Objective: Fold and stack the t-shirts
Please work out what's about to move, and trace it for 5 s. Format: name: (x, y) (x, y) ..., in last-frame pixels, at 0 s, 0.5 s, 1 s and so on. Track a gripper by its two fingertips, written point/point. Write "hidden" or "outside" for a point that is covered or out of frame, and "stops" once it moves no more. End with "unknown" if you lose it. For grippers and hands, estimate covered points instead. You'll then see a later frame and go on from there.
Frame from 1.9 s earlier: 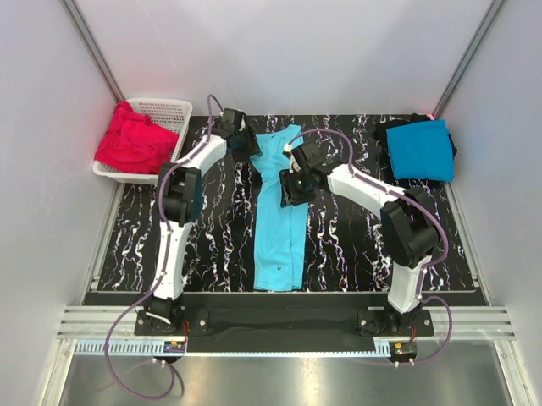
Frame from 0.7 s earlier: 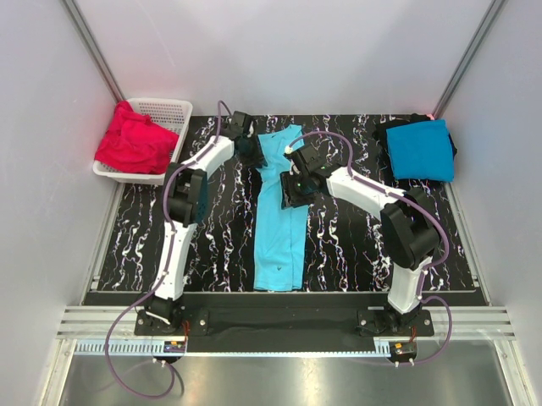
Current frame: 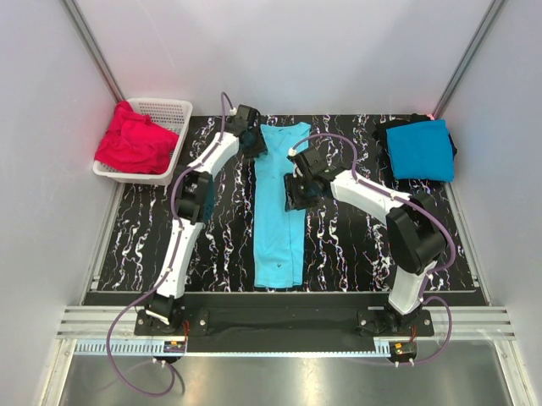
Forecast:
light blue t-shirt: (279, 204) (278, 202) (278, 201) (278, 200) (278, 200) (278, 200) (278, 200) (278, 200) (278, 200) (278, 200) (278, 193)
robot's left gripper: (257, 156)/(265, 153) (249, 155)/(258, 152) (239, 143)/(250, 139) (236, 226)/(247, 222) (247, 260)/(257, 254) (253, 275)/(262, 269) (260, 278)/(261, 277) (261, 279)/(263, 279) (263, 279)/(263, 279) (266, 270)/(266, 270) (266, 259)/(266, 259)
robot's right gripper: (287, 209)/(296, 208) (289, 205)/(299, 204) (298, 200)/(310, 199) (313, 237)/(332, 237) (298, 260)/(314, 260) (283, 275)/(298, 275) (281, 273)/(293, 274) (287, 276)/(299, 277) (296, 277)/(299, 277) (299, 277)/(299, 277) (298, 258)/(298, 258)

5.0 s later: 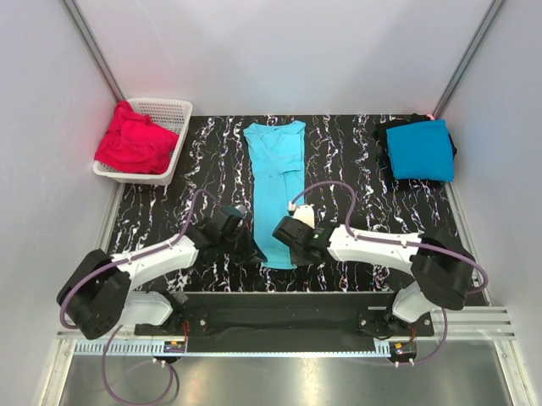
light blue t-shirt: (278, 193) (278, 185) (278, 175) (278, 172) stops
robot's left gripper: (266, 259)/(266, 259) (265, 245)/(265, 245) (261, 202)/(261, 202) (260, 190)/(260, 190) (248, 175)/(262, 169) (248, 170)/(263, 163) (260, 172)/(262, 172) (254, 200)/(262, 198) (249, 222)/(260, 217) (252, 216)/(265, 209) (261, 213)/(261, 213)
robot's right gripper: (298, 258)/(298, 258) (301, 246)/(301, 246) (301, 201)/(301, 201) (295, 191)/(295, 191) (293, 173)/(301, 172) (297, 176)/(304, 176) (301, 175)/(301, 175) (302, 197)/(308, 197) (304, 216)/(313, 216) (292, 217)/(304, 217) (290, 213)/(300, 213)

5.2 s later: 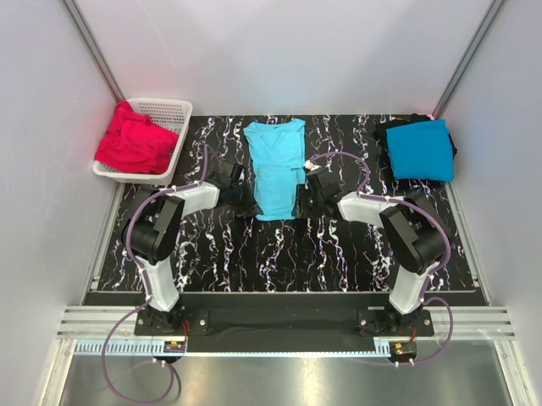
light blue t-shirt: (278, 170) (278, 172) (275, 188) (274, 206) (271, 204) (274, 208) (274, 202) stops
robot's left gripper: (261, 213)/(261, 213) (260, 216)/(260, 216) (253, 232)/(254, 232) (249, 241)/(250, 241) (248, 216)/(249, 216) (254, 192)/(255, 192) (239, 184)/(255, 178) (234, 169)/(250, 162) (256, 177)/(256, 177) (261, 181)/(261, 181) (265, 168)/(265, 168)
robot's right gripper: (294, 214)/(301, 214) (299, 217)/(299, 217) (294, 233)/(294, 233) (300, 244)/(300, 244) (296, 220)/(296, 220) (299, 191)/(299, 191) (296, 176)/(302, 175) (299, 173)/(303, 173) (299, 177)/(299, 177) (294, 178)/(294, 178) (293, 181)/(293, 181)

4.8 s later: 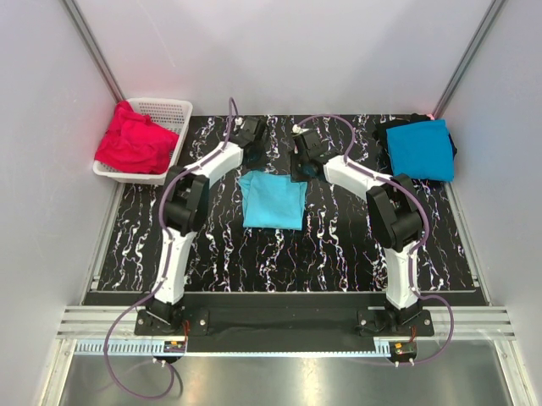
light blue t-shirt: (274, 200) (274, 200) (274, 200) (274, 200) (271, 200) (270, 200) (257, 198) stops
robot's left gripper: (263, 168)/(263, 168) (261, 171)/(261, 171) (252, 156)/(253, 156) (253, 171)/(254, 171) (253, 182)/(253, 182) (250, 183)/(250, 183) (235, 184)/(235, 184) (230, 174)/(242, 170) (231, 200)/(242, 196) (239, 202)/(249, 198) (236, 220)/(244, 216)
robot's right gripper: (293, 179)/(293, 179) (289, 182)/(289, 182) (287, 182)/(287, 182) (287, 182)/(287, 182) (287, 182)/(287, 182) (291, 182)/(291, 182) (310, 185)/(310, 185) (302, 182)/(306, 182) (282, 192)/(287, 191) (272, 203)/(274, 203) (275, 209)/(276, 209)

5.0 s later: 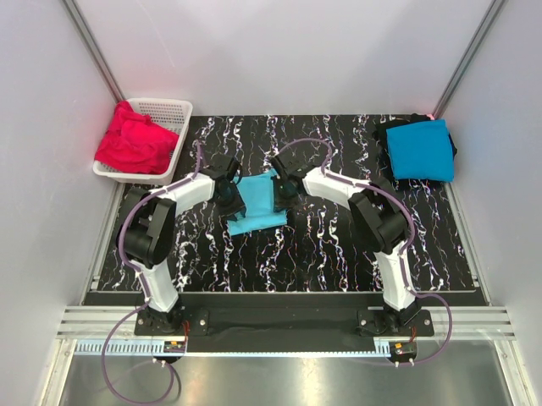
robot's left gripper: (236, 220)/(244, 216) (236, 221)/(243, 217) (235, 220)/(243, 216) (227, 210)/(238, 206) (231, 210)/(237, 208) (227, 214)/(233, 212) (226, 211)/(236, 208) (221, 192)/(234, 187) (220, 205)/(233, 201) stops
robot's right gripper: (276, 210)/(277, 210) (281, 212)/(281, 212) (283, 212)/(286, 212) (279, 192)/(282, 192) (271, 205)/(271, 205) (279, 208)/(279, 208) (282, 207)/(282, 207) (280, 202)/(288, 201) (281, 204)/(290, 205) (270, 205)/(277, 208) (272, 207)/(276, 208)

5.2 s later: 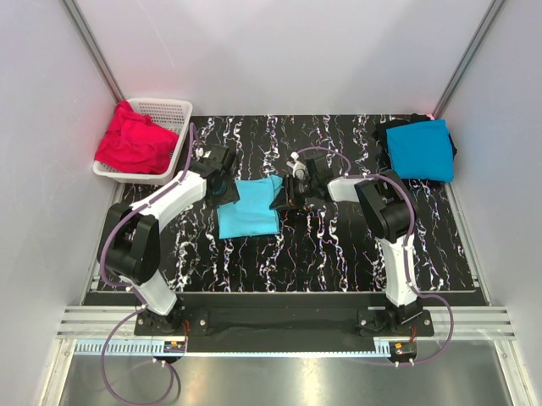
light blue t-shirt: (249, 208) (251, 206) (280, 190) (323, 170) (343, 167) (349, 168) stops
robot's right gripper: (271, 208)/(274, 209) (275, 208)/(275, 208) (305, 191)/(305, 191) (344, 160)/(344, 160) (370, 156)/(370, 156) (363, 173)/(366, 173) (379, 186)/(387, 189) (369, 178)/(377, 183) (370, 163)/(381, 169) (367, 169)/(376, 176) (370, 173)/(380, 181)

